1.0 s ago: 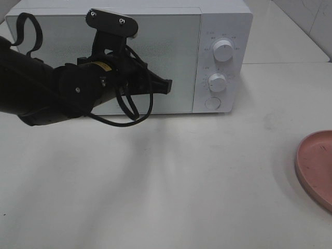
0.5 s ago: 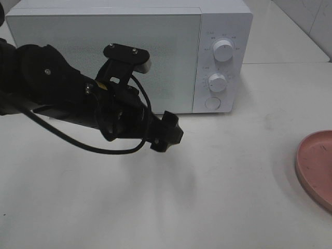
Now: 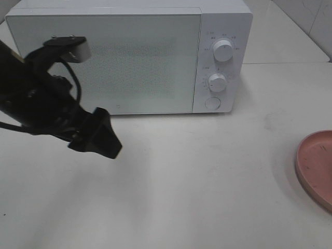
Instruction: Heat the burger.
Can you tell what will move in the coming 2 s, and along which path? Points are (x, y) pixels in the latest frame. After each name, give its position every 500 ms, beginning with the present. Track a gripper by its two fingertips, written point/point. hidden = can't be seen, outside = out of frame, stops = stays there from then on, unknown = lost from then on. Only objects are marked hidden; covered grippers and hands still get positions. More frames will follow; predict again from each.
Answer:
black robot gripper: (114, 157)/(121, 147) (11, 155)/(19, 144) outside outside outside

